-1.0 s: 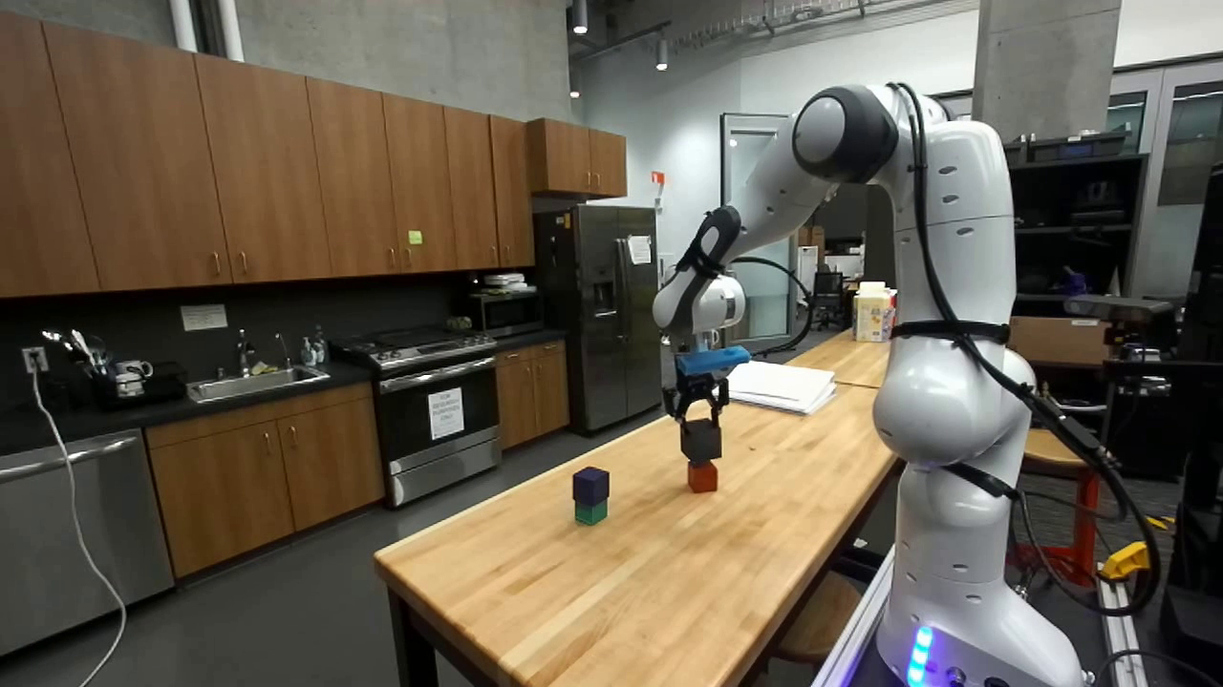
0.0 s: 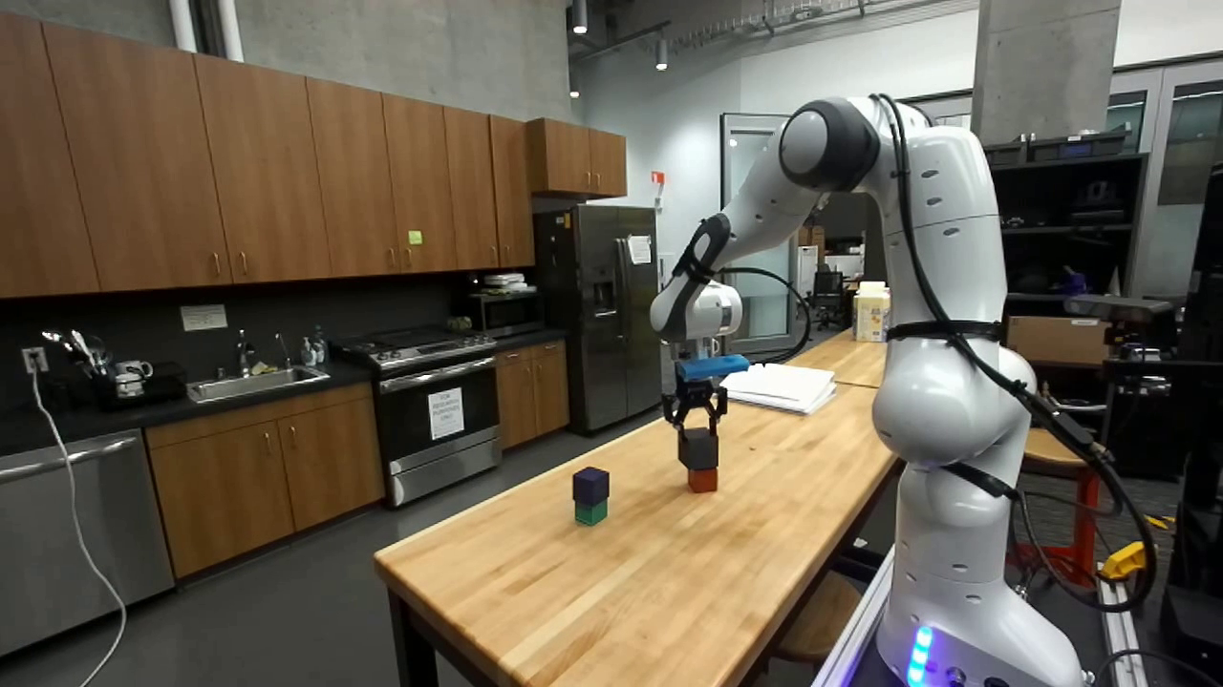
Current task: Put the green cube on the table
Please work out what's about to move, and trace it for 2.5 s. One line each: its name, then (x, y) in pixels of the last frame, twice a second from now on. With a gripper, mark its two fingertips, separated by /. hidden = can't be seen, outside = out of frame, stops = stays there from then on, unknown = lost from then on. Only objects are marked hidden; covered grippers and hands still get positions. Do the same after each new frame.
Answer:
gripper: (713, 436)/(685, 441) (716, 436)/(688, 441) (717, 435)/(686, 441) (716, 429)/(680, 436) (709, 413)/(675, 423) (691, 408)/(659, 421)

